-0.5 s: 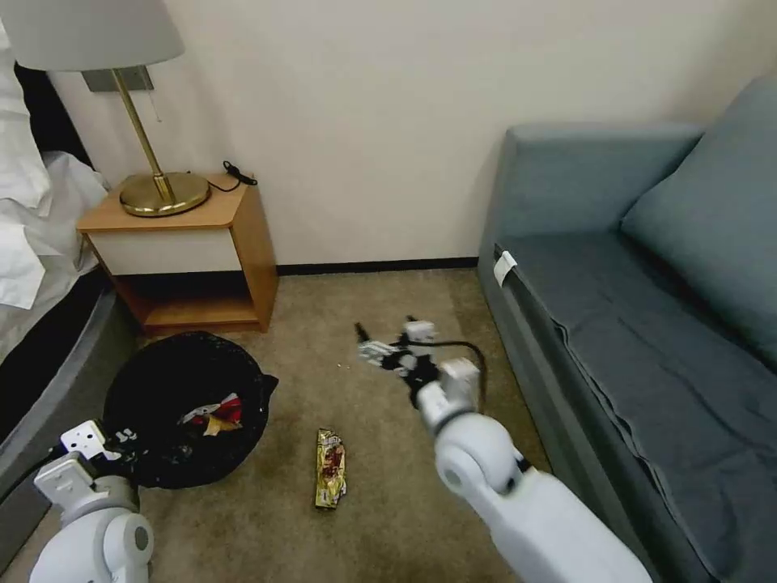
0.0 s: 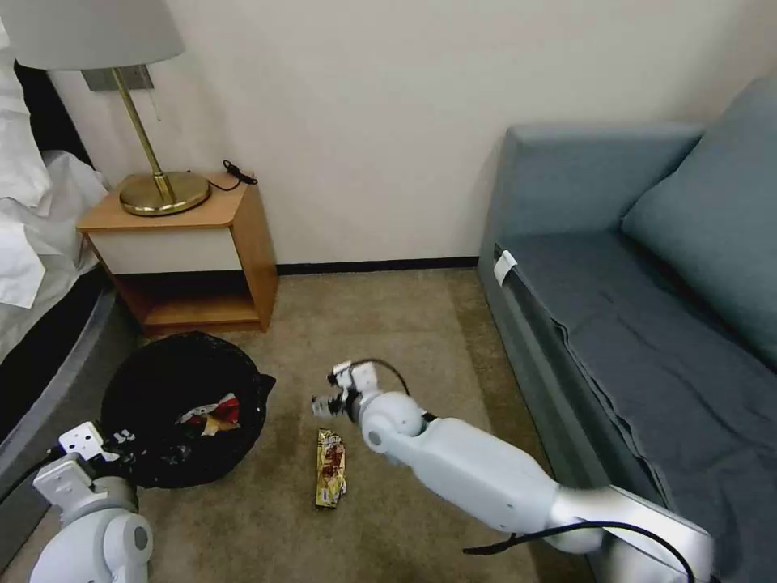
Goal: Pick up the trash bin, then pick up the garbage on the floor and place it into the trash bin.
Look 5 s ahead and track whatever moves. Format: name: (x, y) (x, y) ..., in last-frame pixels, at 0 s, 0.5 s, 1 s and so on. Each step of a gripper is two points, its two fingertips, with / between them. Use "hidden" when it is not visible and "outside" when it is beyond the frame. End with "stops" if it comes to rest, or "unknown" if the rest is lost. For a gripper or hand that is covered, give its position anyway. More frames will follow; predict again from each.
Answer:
trash bin with black liner: (185, 409) (181, 411) (178, 413) (177, 413) (176, 411) (177, 408) (179, 408) (182, 409) (194, 411) (201, 409) (209, 417)
yellow snack wrapper: (330, 468) (330, 468) (330, 468) (330, 468) (328, 468) (323, 465) (325, 457) (318, 422) (259, 343) (185, 381) hidden
robot's left gripper: (116, 428)/(118, 427) (108, 432)/(110, 431) (106, 432)/(108, 431) (107, 430)/(109, 429) (106, 428)/(108, 427) (107, 426)/(109, 425) (110, 426)/(112, 425) (111, 427)/(113, 426) (126, 428)/(128, 427) (134, 424)/(135, 423) (141, 429)/(143, 428)
robot's right gripper: (355, 384)/(316, 401) (346, 446)/(311, 472) (341, 453)/(309, 482) (347, 453)/(316, 483) (350, 454)/(320, 484) (343, 459)/(325, 477) (339, 465)/(337, 467) (333, 441)/(332, 441) (265, 341)/(264, 341) (201, 406)/(197, 409) (231, 379)/(196, 396)

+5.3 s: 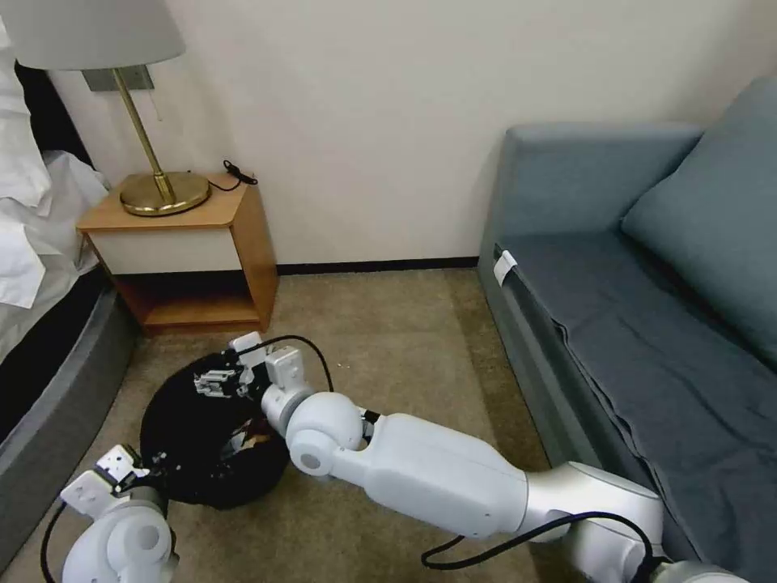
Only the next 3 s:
trash bin with black liner: (216, 430) (211, 449) (207, 451) stops
robot's left gripper: (160, 456)/(161, 455) (158, 484)/(160, 482) (123, 454)/(152, 434) (112, 406)/(174, 387) (151, 378)/(214, 374) (154, 371)/(217, 366) (154, 369)/(219, 362)
robot's right gripper: (247, 346)/(197, 368) (265, 345)/(211, 367) (277, 342)/(224, 361) (372, 263)/(319, 273) (543, 262)/(479, 264) (575, 314)/(506, 308) (573, 323)/(504, 317)

